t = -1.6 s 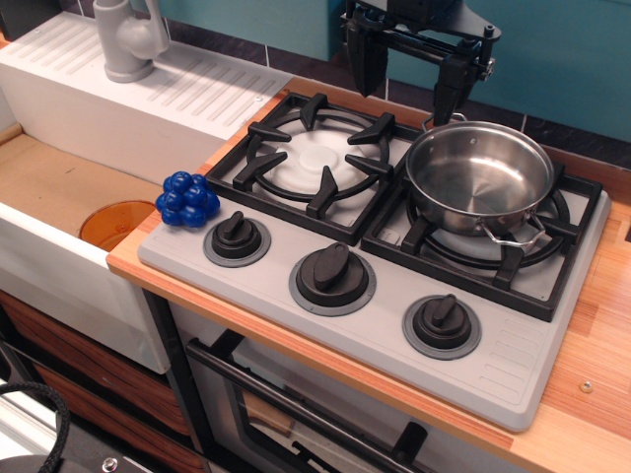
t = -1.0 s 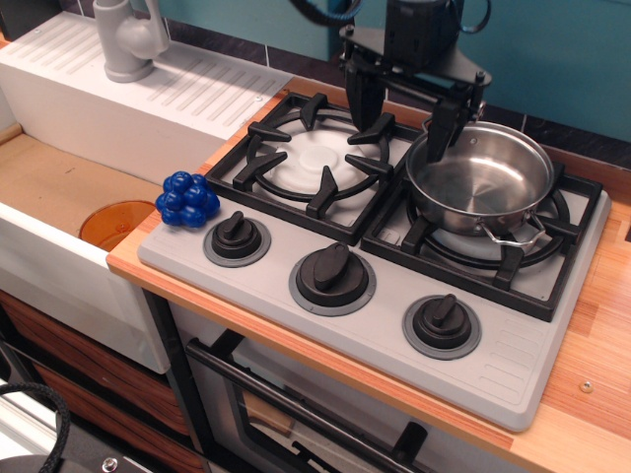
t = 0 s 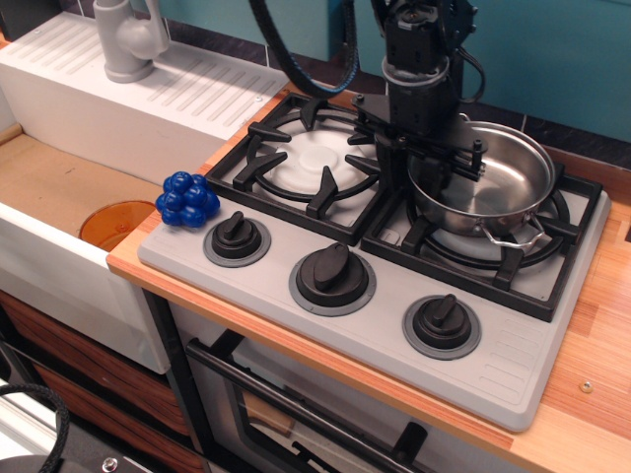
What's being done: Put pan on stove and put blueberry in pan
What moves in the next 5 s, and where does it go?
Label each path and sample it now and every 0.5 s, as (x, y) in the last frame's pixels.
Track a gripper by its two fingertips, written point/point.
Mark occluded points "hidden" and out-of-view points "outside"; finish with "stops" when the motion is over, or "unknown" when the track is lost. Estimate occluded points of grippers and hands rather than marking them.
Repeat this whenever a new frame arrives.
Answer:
silver metal pan: (481, 179) (459, 179) (427, 152) (379, 85) (347, 81) (324, 100) (319, 141) stops
black robot gripper: (391, 184)/(430, 199) (377, 168)/(402, 177) (351, 133)/(366, 139) (307, 72)/(318, 77) (281, 72)/(292, 78) (263, 93)/(275, 99) (262, 132)/(275, 139) (261, 130)/(281, 140) (241, 100)/(289, 122) (252, 71)/(298, 100) (228, 74)/(277, 105)

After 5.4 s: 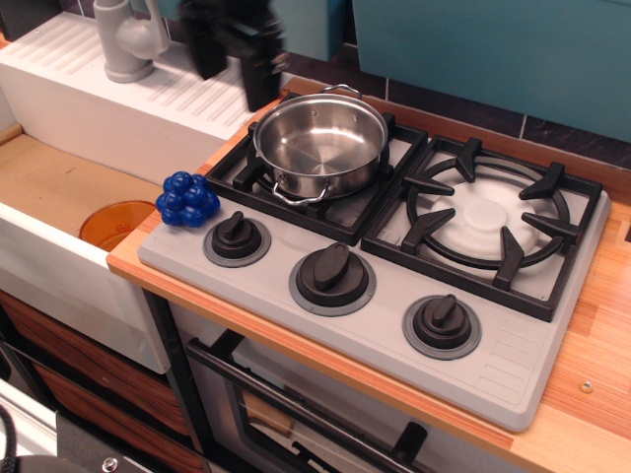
blue toy blueberry cluster: (187, 200) (187, 200) (187, 200) (187, 200) (185, 200) (177, 200) (167, 205) (177, 143) (250, 118) (312, 102) (329, 122)
black robot gripper: (209, 77)/(259, 108) (186, 113)/(235, 147) (162, 150)/(211, 186) (156, 170)/(204, 206) (162, 181)/(207, 213) (164, 194)/(206, 221) (154, 201)/(195, 226) (164, 139)/(210, 167) (233, 117)/(283, 142) (289, 99)/(343, 124) (298, 99)/(354, 127)

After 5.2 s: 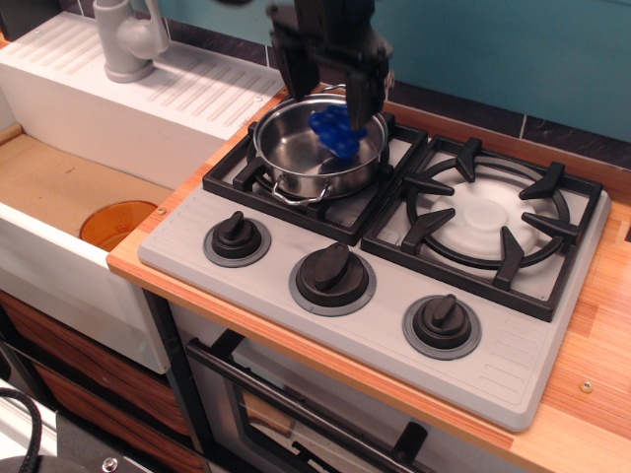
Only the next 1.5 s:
blue toy blueberry cluster: (336, 130) (306, 142) stops
black robot gripper: (301, 99)/(359, 128) (304, 86)/(367, 116) (317, 87)/(383, 118) (319, 91)/(386, 122)

